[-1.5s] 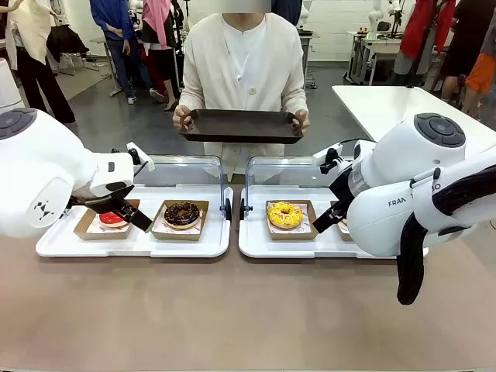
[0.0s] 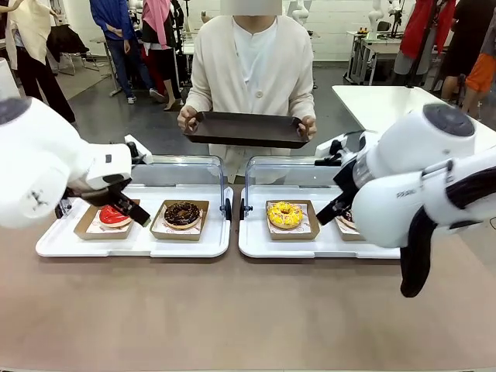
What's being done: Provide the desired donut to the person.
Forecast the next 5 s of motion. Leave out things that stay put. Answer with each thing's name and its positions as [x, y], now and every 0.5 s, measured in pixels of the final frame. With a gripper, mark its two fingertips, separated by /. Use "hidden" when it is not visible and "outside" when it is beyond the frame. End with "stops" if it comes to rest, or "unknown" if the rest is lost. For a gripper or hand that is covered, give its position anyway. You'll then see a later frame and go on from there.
black serving tray: [246, 129] [243, 129] [239, 128] [239, 126] [239, 127] [241, 126] [242, 126] [242, 124] [244, 122] [246, 119] [243, 114]
robot's left gripper: [146, 225]/[121, 208] [114, 175]/[89, 156] [106, 164]/[80, 144] [106, 166]/[83, 147] [59, 139]/[63, 125] outside/[1, 114] outside outside stops
robot's right gripper: [347, 206]/[320, 223] [395, 172]/[364, 191] [412, 159]/[379, 180] [407, 162]/[379, 181] [453, 140]/[470, 152] outside outside outside stops

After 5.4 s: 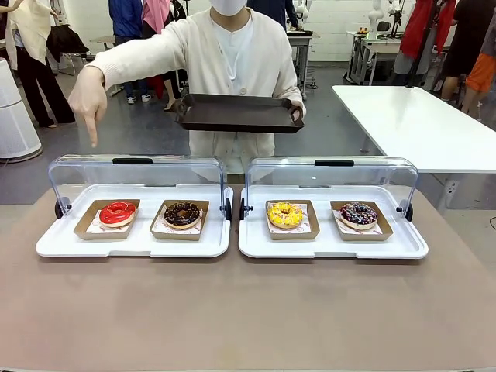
robot's left gripper: outside outside outside outside/[8, 167] [43, 242]/[63, 210] [45, 247]/[65, 218] [46, 248]/[67, 219] [50, 249]/[70, 221] [69, 242]/[86, 217] [78, 248]/[94, 223] [78, 245]/[92, 220]

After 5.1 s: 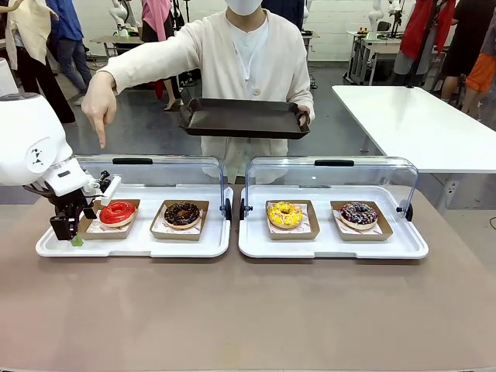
red glazed donut in cardboard box: [109, 219] [109, 219] [110, 218] [108, 219] [96, 224] [71, 218] [59, 187] [54, 178] stops
black serving tray: [245, 119] [245, 119] [245, 118] [245, 118] [244, 120] [242, 120] [241, 122] [239, 119] [230, 128] [225, 148] [227, 146]
robot's left gripper: [78, 245]/[92, 220] [85, 241]/[90, 232] [87, 237]/[89, 233] [87, 237]/[87, 236] [78, 239]/[78, 238] [36, 231]/[36, 230] [7, 199]/[8, 199] [10, 194]/[10, 194] stops

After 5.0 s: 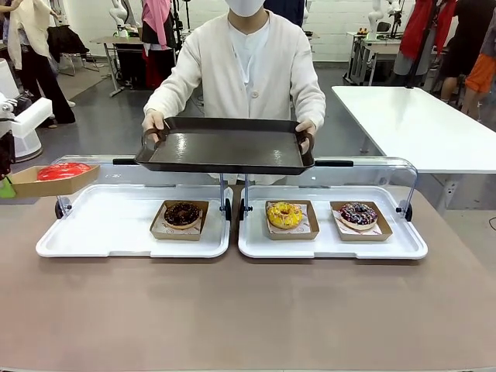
red glazed donut in cardboard box: [55, 179] [73, 131] [106, 84] [171, 93] [195, 122] [196, 134] [197, 136] [196, 135] [192, 135] [188, 134] [192, 127]
black serving tray: [227, 146] [229, 146] [230, 146] [229, 146] [228, 146] [227, 146] [229, 146] [228, 144] [227, 143] [225, 142] [227, 134]
robot's left gripper: [9, 195]/[10, 194] [12, 155]/[12, 155] [68, 92]/[68, 91] [148, 106]/[148, 106] [170, 134]/[170, 134] [172, 146]/[172, 145] [171, 149]/[175, 140] [166, 151]/[175, 132] [164, 150]/[175, 128] [112, 158]/[133, 136] [23, 202]/[56, 174]

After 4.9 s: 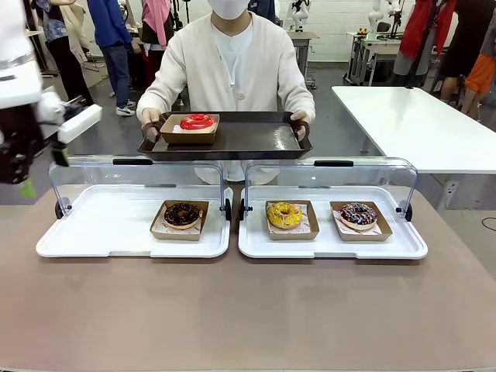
red glazed donut in cardboard box: [190, 129] [202, 119] [208, 118] [210, 122] [210, 124] [210, 125] [209, 125] [207, 124] [205, 123] [203, 120] [201, 118]
black serving tray: [226, 136] [233, 126] [237, 125] [238, 128] [238, 129] [238, 130] [236, 131] [234, 130] [231, 129] [229, 126] [226, 124]
robot's left gripper: [33, 193]/[65, 166] [11, 212]/[44, 183] [14, 211]/[46, 182] [17, 202]/[49, 175] outside/[13, 158] outside outside stops

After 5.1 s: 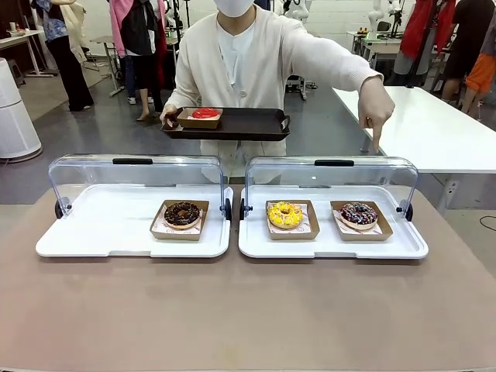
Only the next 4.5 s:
robot's right gripper: outside outside outside [491, 153]/outside [435, 175]/[457, 198] [414, 205]/[433, 232] [412, 208]/[430, 234] [412, 207]/[430, 234] [388, 214]/[405, 239] [375, 215]/[389, 237]

